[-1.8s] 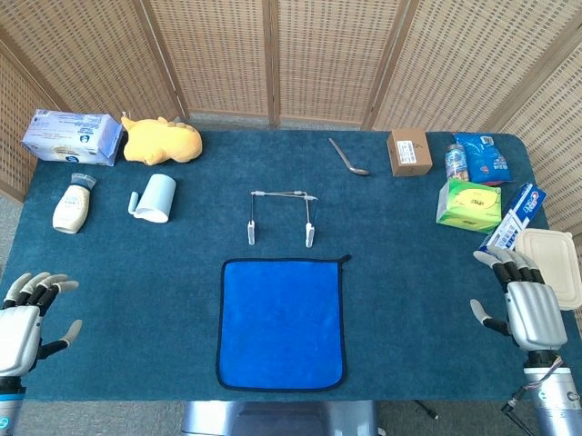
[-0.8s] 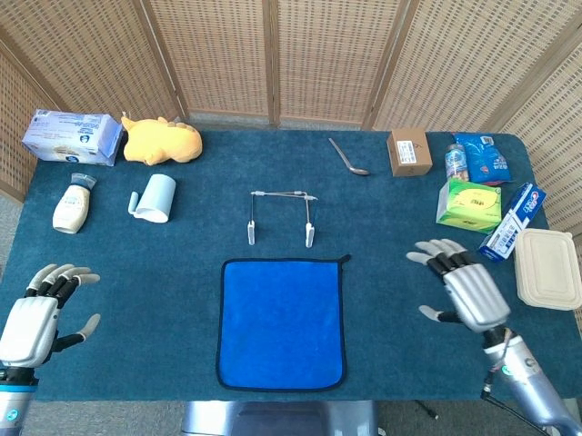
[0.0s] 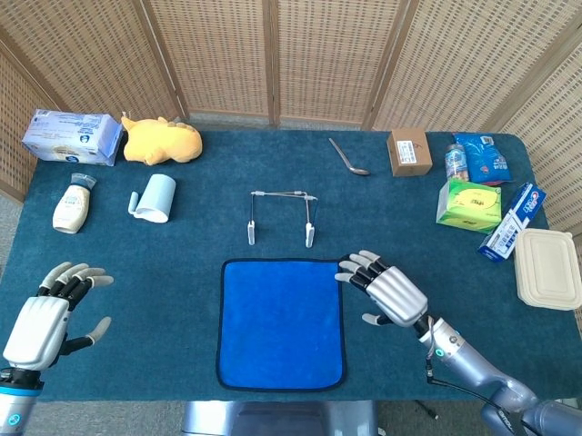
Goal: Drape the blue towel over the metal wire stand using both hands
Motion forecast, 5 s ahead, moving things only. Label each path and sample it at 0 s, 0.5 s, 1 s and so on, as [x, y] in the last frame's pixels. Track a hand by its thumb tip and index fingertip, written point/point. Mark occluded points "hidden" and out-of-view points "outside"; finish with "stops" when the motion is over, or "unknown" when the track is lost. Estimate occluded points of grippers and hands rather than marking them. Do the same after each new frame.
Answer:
left robot hand: [109, 318]/[113, 280] [110, 319]/[114, 282] [108, 320]/[111, 283] [106, 321]/[109, 283] [105, 321]/[107, 283] [103, 321]/[105, 283] [101, 321]/[104, 283] [103, 320]/[108, 284] [125, 318]/[138, 285] [176, 323]/[200, 292] [198, 324]/[228, 298]
right robot hand: [363, 316]/[336, 276] [356, 315]/[325, 281] [349, 317]/[316, 287] [345, 317]/[311, 288] [340, 316]/[305, 286] [332, 311]/[308, 292] [326, 308]/[314, 300] [329, 314]/[321, 307] stops

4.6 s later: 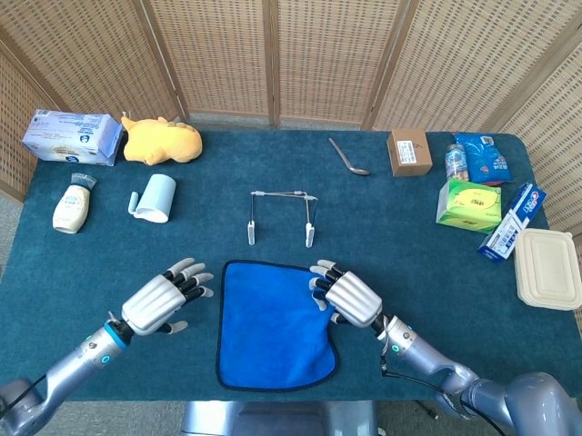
left robot hand: [186, 324]/[213, 294] [201, 323]/[232, 299] [210, 323]/[242, 300] [214, 324]/[249, 297] [217, 325]/[255, 297] [222, 325]/[259, 298] [228, 321]/[261, 294] [236, 318]/[263, 300] [241, 316]/[258, 307] [238, 312]/[247, 310] [233, 307]/[240, 304]

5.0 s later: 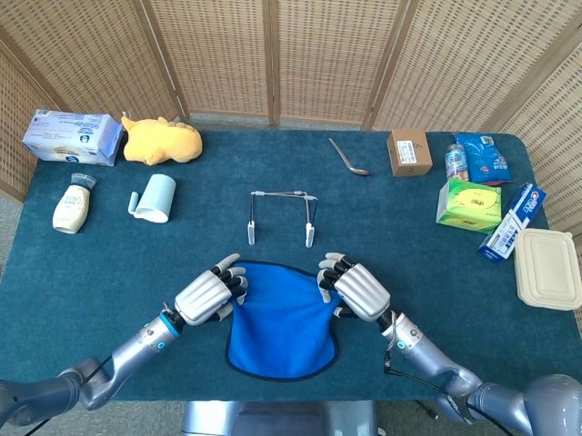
blue towel: [282, 319] [279, 299] [273, 267] [273, 235] [277, 212] [280, 197] stops
left robot hand: [233, 307]/[240, 304] [222, 291]/[232, 286] [212, 255]/[224, 249] [212, 218]/[224, 211] [221, 191]/[232, 184] [228, 175]/[239, 168] [230, 174]/[241, 168] [228, 176]/[239, 170] [229, 179]/[240, 174] [228, 183]/[239, 178] [226, 187]/[236, 180]
right robot hand: [335, 311]/[327, 302] [333, 296]/[326, 284] [331, 261]/[324, 247] [329, 221]/[324, 207] [328, 192]/[324, 178] [326, 176]/[324, 162] [325, 177]/[323, 164] [323, 180]/[321, 167] [326, 181]/[324, 170] [329, 184]/[327, 172] [331, 185]/[329, 173]

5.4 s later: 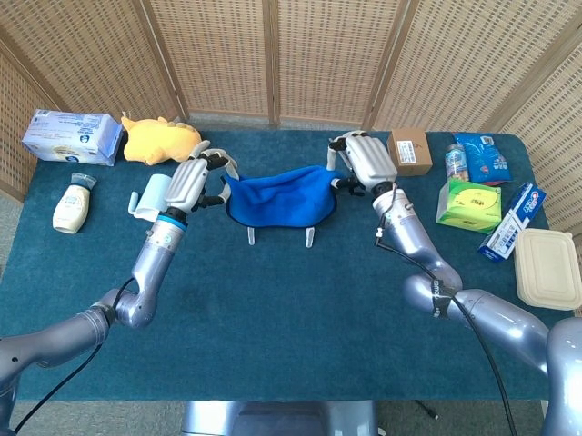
blue towel: [281, 199] [282, 197] [282, 198] [282, 203] [282, 207] [284, 210] stops
left robot hand: [227, 185]/[238, 179] [225, 183]/[236, 177] [224, 185]/[234, 178] [223, 189]/[232, 181] [222, 194]/[231, 172] [222, 195]/[228, 153] [217, 196]/[220, 144] [213, 197]/[216, 144] [208, 199]/[210, 145] [175, 219]/[174, 166] [117, 272]/[113, 220]
right robot hand: [333, 183]/[330, 170] [335, 179]/[333, 167] [339, 183]/[337, 171] [341, 188]/[339, 176] [343, 193]/[336, 173] [344, 195]/[330, 159] [345, 195]/[326, 147] [351, 196]/[328, 145] [367, 198]/[344, 148] [395, 207]/[378, 158] [435, 247]/[434, 186]

